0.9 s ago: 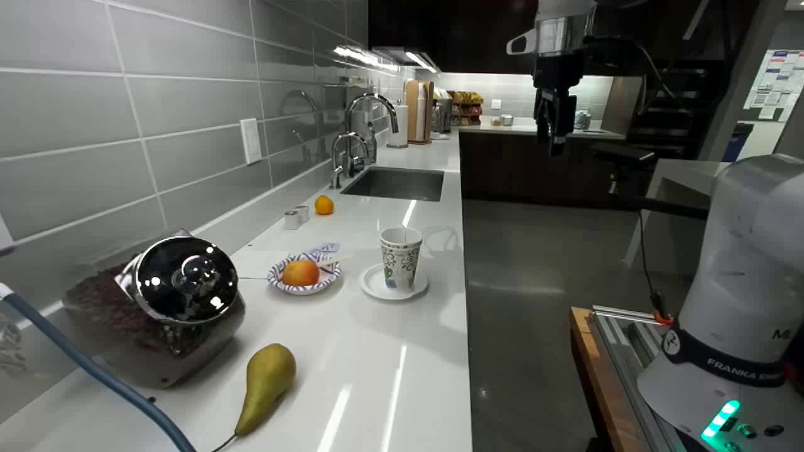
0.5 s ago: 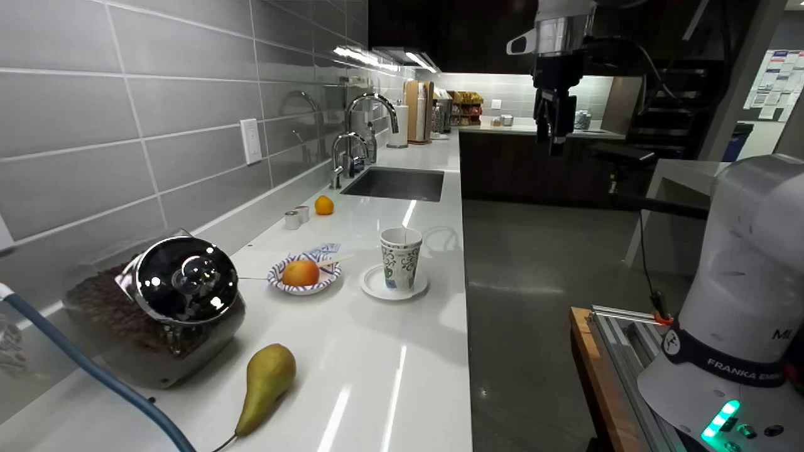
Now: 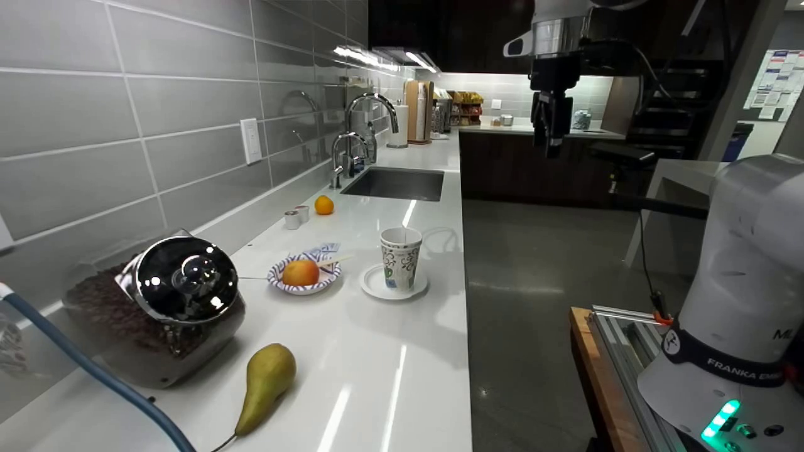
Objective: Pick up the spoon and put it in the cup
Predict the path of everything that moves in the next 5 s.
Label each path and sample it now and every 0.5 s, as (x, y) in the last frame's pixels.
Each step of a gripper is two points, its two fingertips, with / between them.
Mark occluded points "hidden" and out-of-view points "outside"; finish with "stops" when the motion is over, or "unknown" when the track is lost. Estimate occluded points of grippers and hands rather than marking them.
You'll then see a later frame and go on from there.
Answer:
gripper: (538, 146)/(550, 157) (488, 164)/(495, 164) (422, 169)/(423, 165) (377, 190)/(372, 185) (370, 212)/(363, 209) (373, 222)/(365, 219) (369, 236)/(360, 231) (357, 248)/(349, 244) (354, 252)/(348, 249) (353, 261)/(349, 259) (349, 261)/(347, 260)

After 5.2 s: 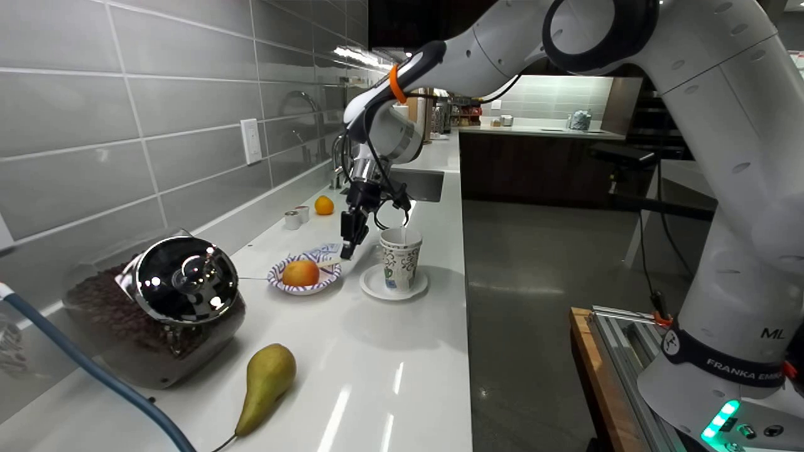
cream plastic spoon: (324, 264) (321, 258) (323, 242) (347, 221) (386, 199) (410, 200) (417, 214) (415, 227) (412, 235) (409, 241) (409, 242)
gripper: (348, 260)/(347, 259) (346, 256)/(345, 256) (347, 239)/(346, 239) (370, 209)/(370, 209) (416, 186)/(415, 186) (439, 185)/(439, 185) (444, 192)/(443, 192) (438, 207)/(437, 207) (432, 214)/(431, 213) (428, 220)/(427, 219) (430, 223)/(420, 220)

